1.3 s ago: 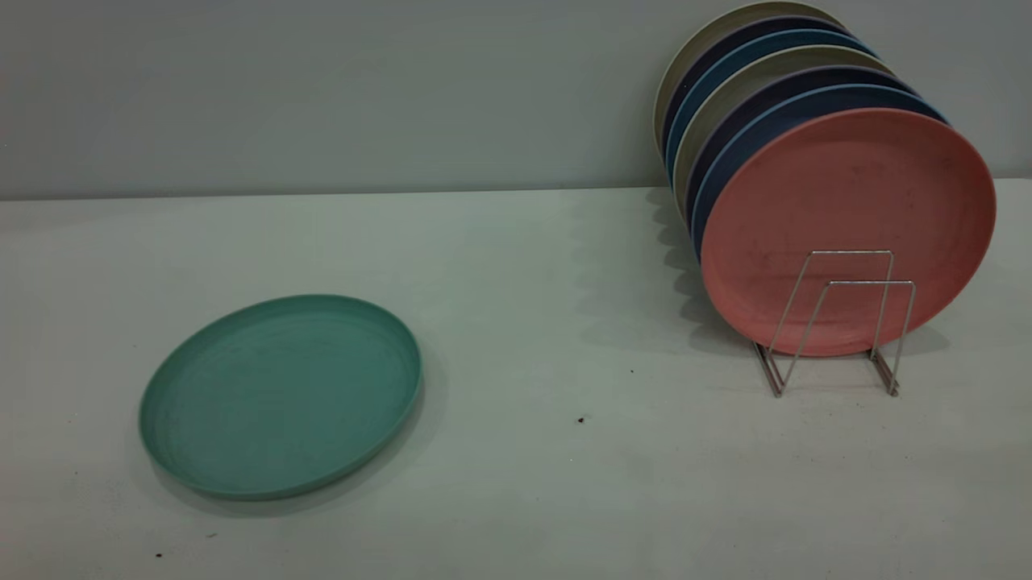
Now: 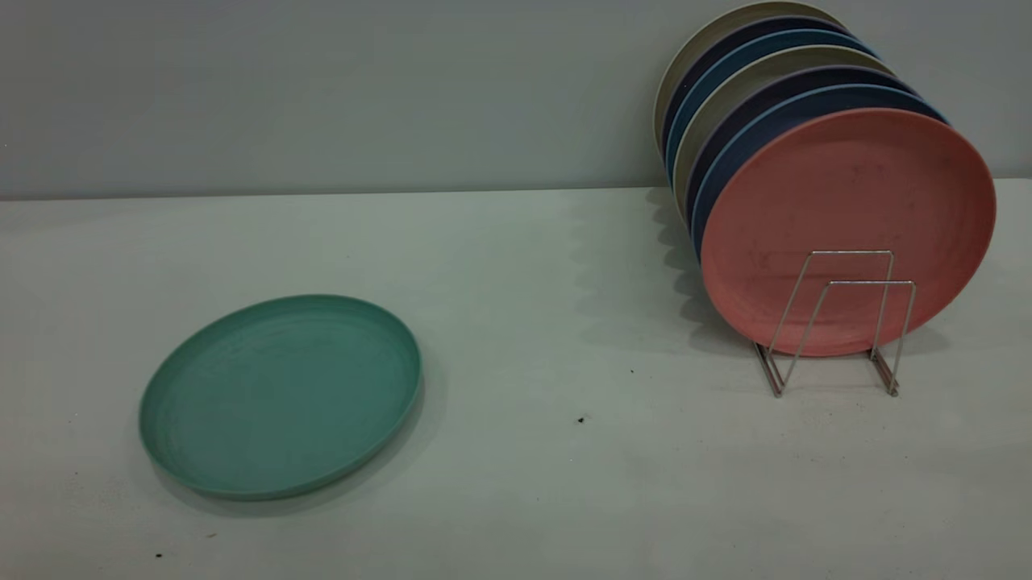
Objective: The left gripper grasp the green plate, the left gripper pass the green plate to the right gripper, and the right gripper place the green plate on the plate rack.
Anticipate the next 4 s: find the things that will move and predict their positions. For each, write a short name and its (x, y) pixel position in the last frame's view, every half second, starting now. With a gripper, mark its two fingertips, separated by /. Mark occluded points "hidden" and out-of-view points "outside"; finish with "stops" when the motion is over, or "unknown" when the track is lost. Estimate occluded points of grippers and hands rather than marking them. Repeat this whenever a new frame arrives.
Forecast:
green plate: (281, 396) (281, 396) (281, 396) (281, 396) (281, 396) (281, 396) (281, 396) (276, 402) (255, 420)
robot's left gripper: outside outside outside outside outside/(42, 356) (80, 399)/(125, 382) (99, 446)/(143, 426) (109, 469)/(152, 447) (125, 462)/(132, 459)

